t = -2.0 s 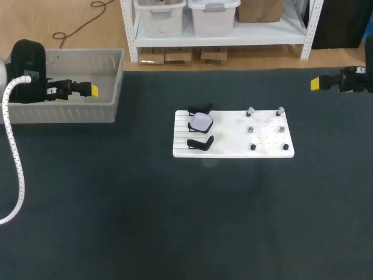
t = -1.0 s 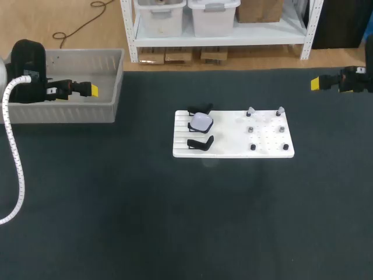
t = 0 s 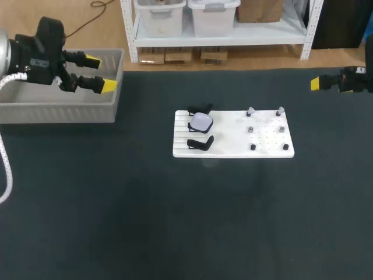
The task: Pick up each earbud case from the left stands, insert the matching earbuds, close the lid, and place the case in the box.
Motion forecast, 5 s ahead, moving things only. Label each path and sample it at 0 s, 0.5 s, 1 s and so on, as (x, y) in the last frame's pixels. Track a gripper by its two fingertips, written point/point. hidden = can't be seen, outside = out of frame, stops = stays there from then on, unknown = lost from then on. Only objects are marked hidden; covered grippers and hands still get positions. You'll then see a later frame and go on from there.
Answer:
robot's left gripper: (100, 65)/(114, 85) (130, 73)/(133, 99) (157, 86)/(157, 110) (161, 87)/(158, 108) (175, 96)/(170, 120) (183, 103)/(178, 124) (190, 107)/(185, 127) (195, 110)/(191, 127) (199, 113)/(195, 131) stops

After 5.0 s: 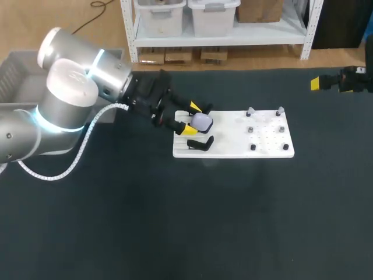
lavender earbud case: (201, 122) (201, 122) (201, 122) (201, 122) (202, 122) (202, 120) (200, 110) (195, 96) (190, 90) (189, 89) (192, 90)
robot's left gripper: (199, 114)/(196, 131) (197, 118)/(195, 135) (197, 119)/(196, 133) (198, 120)/(197, 131) (199, 121)/(198, 131) (198, 121)/(197, 128) (196, 110)/(195, 116) (192, 96)/(190, 102) (187, 89)/(185, 96) stops
robot's right gripper: (313, 87)/(339, 89) (313, 87)/(339, 89) (313, 87)/(339, 89) (313, 87)/(339, 89) (313, 87)/(339, 89) (313, 87)/(339, 89) (313, 87)/(339, 89) (313, 87)/(339, 89) (313, 87)/(339, 89) (313, 87)/(339, 89) (306, 81)/(331, 81)

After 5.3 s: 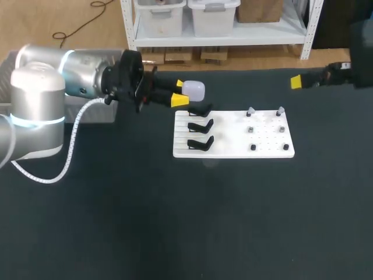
lavender earbud case: (194, 91) (192, 94) (190, 96) stops
robot's left gripper: (191, 91)/(189, 98) (188, 98)/(186, 105) stops
robot's right gripper: (293, 85)/(318, 83) (268, 100)/(293, 95) (238, 109)/(265, 103) (204, 111)/(230, 104) (193, 110)/(219, 104) (192, 109)/(219, 103) (190, 106)/(218, 101) (191, 99)/(219, 95) (196, 79)/(225, 73) (242, 91)/(274, 81) (263, 112)/(297, 101)

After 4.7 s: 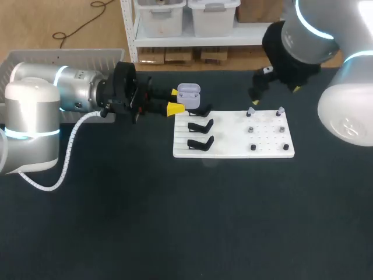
robot's right gripper: (257, 101)/(291, 90) (264, 113)/(297, 103) (263, 111)/(296, 102) (275, 112)/(306, 99) (276, 109)/(303, 94) (278, 110)/(294, 99) (278, 115)/(291, 107) (280, 113)/(289, 107) (280, 114)/(289, 109) (280, 115)/(288, 110) (282, 114)/(287, 111)

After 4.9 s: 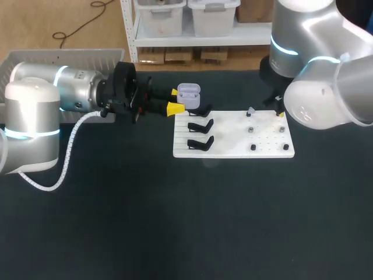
lavender earbud: hidden hidden (277, 89) (271, 87) (269, 83) (257, 71) (249, 63) (241, 65) (223, 71) (205, 77) (193, 82)
robot's right gripper: (282, 114)/(287, 111) (285, 101)/(290, 99) (276, 93)/(283, 92) (269, 90)/(276, 89) (270, 87)/(277, 86) (255, 65)/(263, 66) (247, 66)/(255, 67) (237, 70)/(245, 71) (215, 71)/(222, 73) (202, 78)/(209, 79) (191, 83)/(197, 84)

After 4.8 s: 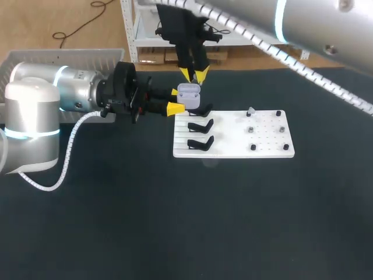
lavender earbud: (195, 80) (190, 85) (187, 87) (187, 88) (187, 89) (187, 91) (188, 92) stops
robot's right gripper: (195, 81)/(201, 82) (188, 86)/(194, 88) (189, 90)/(194, 91) (188, 89)/(194, 90) (187, 89)/(193, 91) (188, 92)/(194, 94) (189, 94)/(195, 96) (189, 92)/(195, 94) (190, 93)/(195, 95) (186, 93)/(196, 97) (196, 75)/(209, 80)

